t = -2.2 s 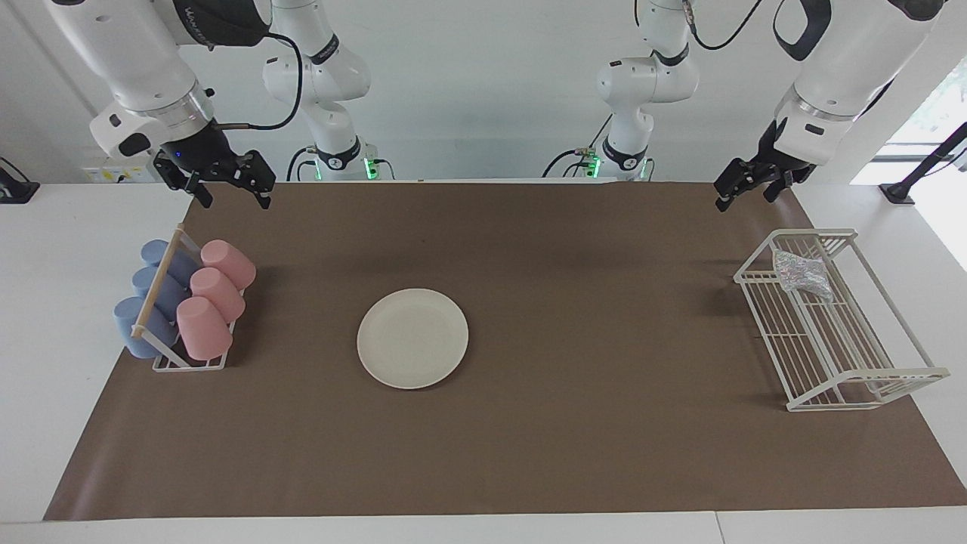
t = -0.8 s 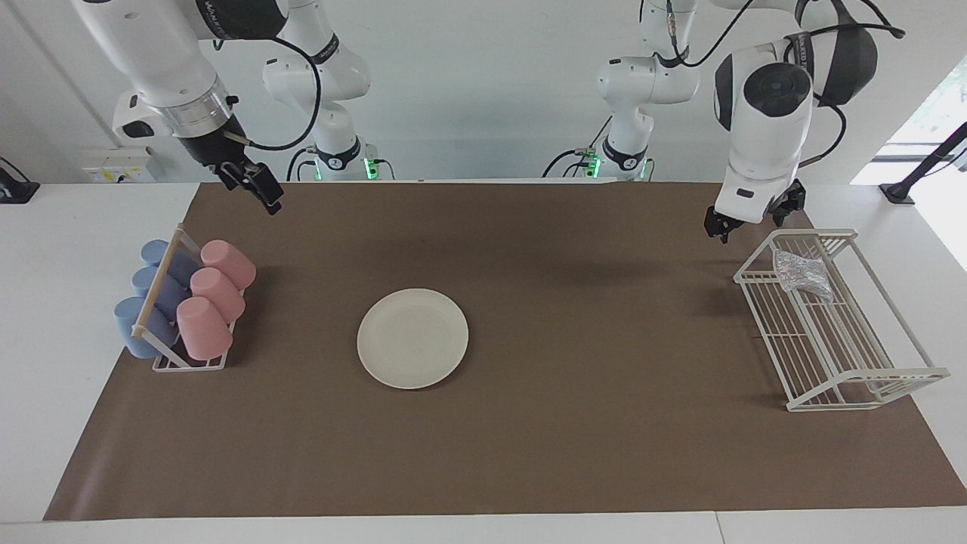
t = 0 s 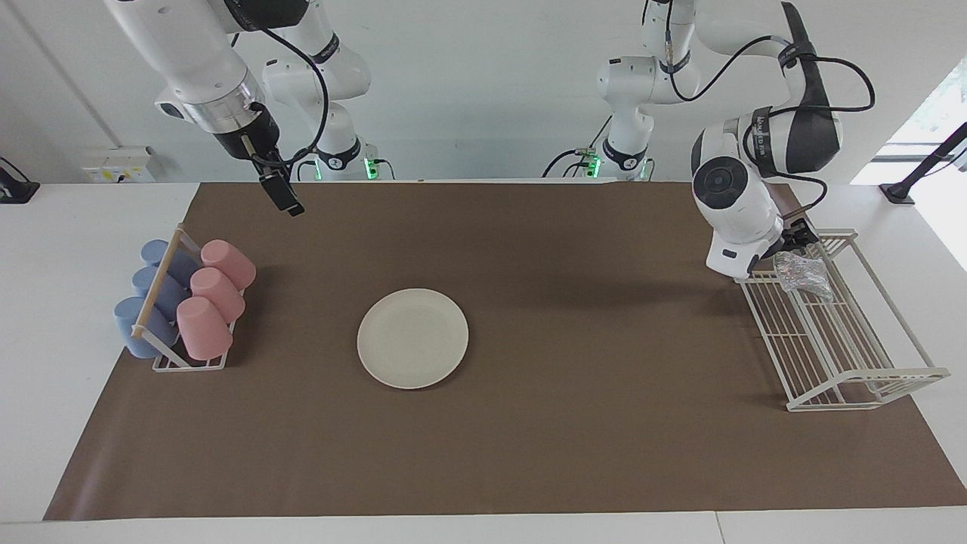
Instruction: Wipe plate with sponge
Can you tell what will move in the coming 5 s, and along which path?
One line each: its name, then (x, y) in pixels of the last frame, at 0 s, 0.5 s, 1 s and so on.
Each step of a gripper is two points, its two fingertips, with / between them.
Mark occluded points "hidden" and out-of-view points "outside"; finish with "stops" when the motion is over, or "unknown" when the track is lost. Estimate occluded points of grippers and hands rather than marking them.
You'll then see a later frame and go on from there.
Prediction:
silver mesh sponge: (802, 274) (806, 276) (810, 279) (802, 277) (763, 270) (696, 250) (633, 223) (581, 198) (551, 176) (541, 169) (541, 168)
robot's left gripper: (757, 271)/(804, 251) (769, 274)/(808, 258) (792, 269)/(794, 268) (789, 265)/(791, 264) (737, 251)/(739, 250) (706, 239)/(707, 238) (645, 205)/(645, 206) (598, 183)/(598, 184) (569, 165)/(569, 166) (562, 159)/(561, 160) (561, 158)/(561, 160)
robot's right gripper: (289, 172)/(303, 209) (301, 171)/(314, 208) (310, 167)/(321, 205) (321, 172)/(330, 209) (369, 159)/(375, 196) (425, 148)/(436, 188) (429, 144)/(441, 184) (456, 139)/(470, 177) (501, 136)/(514, 172) (516, 140)/(530, 174) (519, 142)/(533, 173)

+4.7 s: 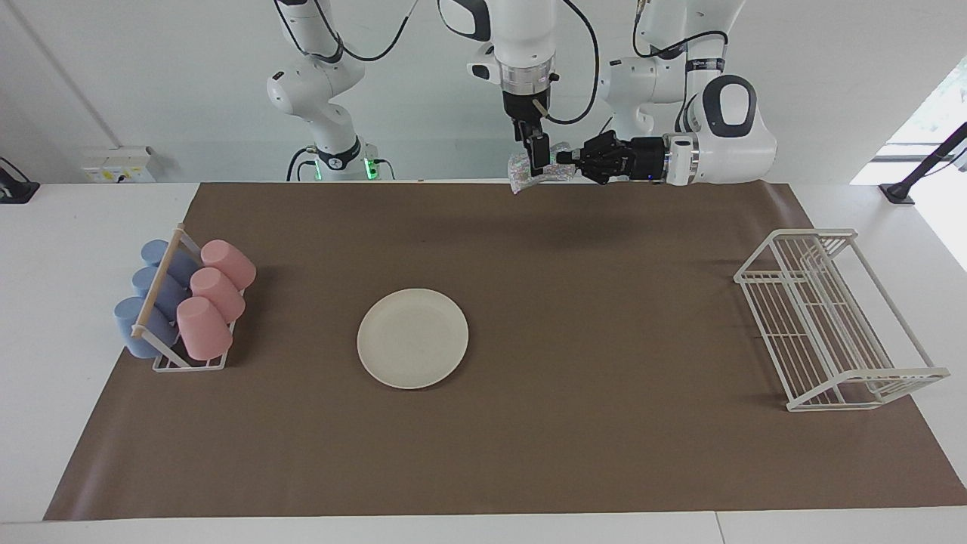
silver mesh sponge: (541, 169) (542, 167) (544, 164) (547, 160) (528, 168) (485, 214) (454, 274) (443, 302) (417, 322) (437, 315) (413, 325)
robot's left gripper: (561, 159)/(561, 160) (561, 157)/(561, 158) (561, 154)/(561, 156) (565, 150)/(565, 161) (576, 143)/(578, 171) (586, 154)/(594, 179) (617, 177)/(637, 196) (652, 212)/(682, 221) (655, 233)/(689, 235) stops
robot's right gripper: (522, 142)/(537, 174) (523, 149)/(532, 171) (537, 160)/(537, 161) (537, 159)/(537, 160) (515, 162)/(516, 163) (457, 223)/(458, 224) (436, 290)/(436, 290) (429, 312)/(429, 312) (391, 334)/(392, 335) (436, 318)/(436, 318) (397, 333)/(398, 333)

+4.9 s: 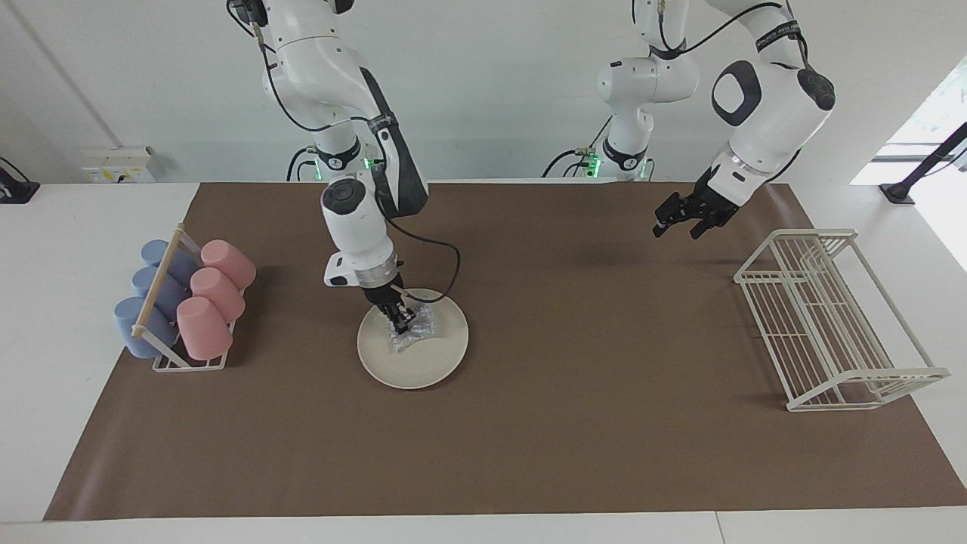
silver mesh sponge: (413, 325) (420, 322) (440, 310) (464, 287) (517, 228) (545, 197) (544, 199) (543, 202) (544, 205) (560, 208) (588, 229)
robot's left gripper: (658, 234)/(692, 235) (659, 235)/(692, 235) (660, 238)/(694, 239) (651, 239)/(679, 239) (620, 221)/(633, 229) (600, 195)/(610, 215) (568, 181)/(579, 205) (566, 190)/(568, 194) (568, 191)/(568, 192) (580, 198)/(580, 199) (613, 227)/(614, 227)
robot's right gripper: (404, 331)/(404, 331) (409, 329)/(409, 329) (429, 321)/(429, 321) (459, 284)/(460, 284) (527, 209)/(527, 210) (531, 201)/(532, 201) (531, 201)/(531, 201) (531, 201)/(531, 202) (526, 201)/(529, 204) (461, 181)/(486, 206) (310, 160)/(352, 184)

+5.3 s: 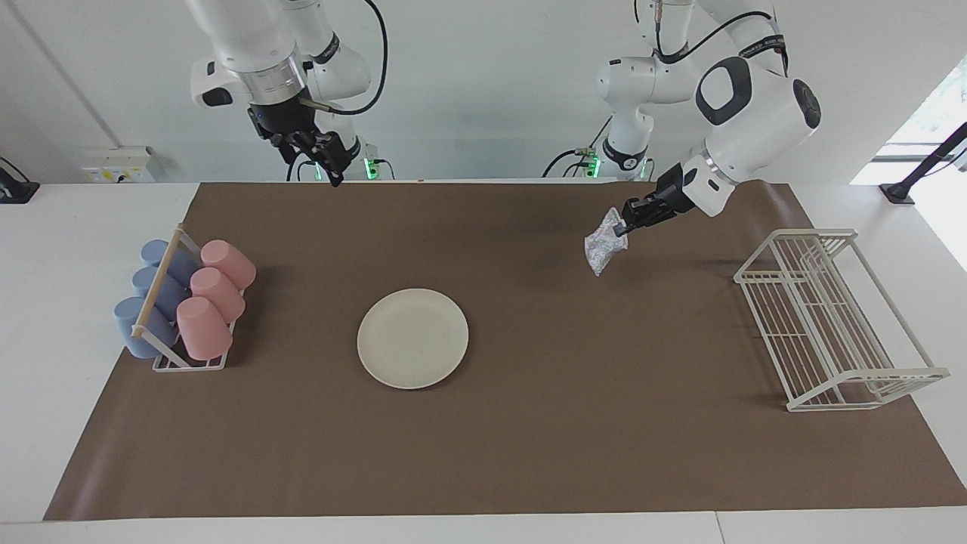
silver mesh sponge: (606, 242) (679, 255) (757, 240) (803, 255) (831, 291) (832, 299) (828, 300) stops
robot's left gripper: (634, 243)/(635, 243) (686, 236)/(687, 236) (747, 226)/(748, 225) (794, 244)/(795, 243) (811, 287)/(812, 287) (812, 292)/(813, 291) (795, 302)/(824, 285) (776, 305)/(819, 279) (764, 285)/(810, 256) (751, 231)/(792, 207) (718, 203)/(757, 186)
robot's right gripper: (269, 165)/(318, 181) (240, 175)/(298, 175) (226, 178)/(285, 176) (221, 179)/(280, 176) (214, 179)/(273, 176) (204, 181)/(263, 179) (193, 191)/(250, 190) stops

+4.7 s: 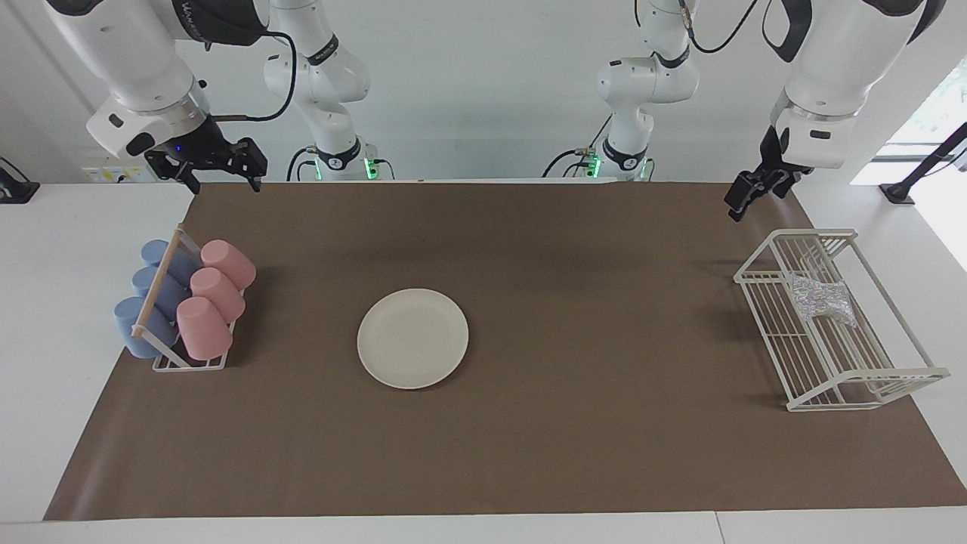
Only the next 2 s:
robot's left gripper: (738, 215)/(778, 194) (717, 202)/(756, 186) (736, 195)/(775, 178) (721, 195)/(766, 186) (715, 195)/(763, 191)

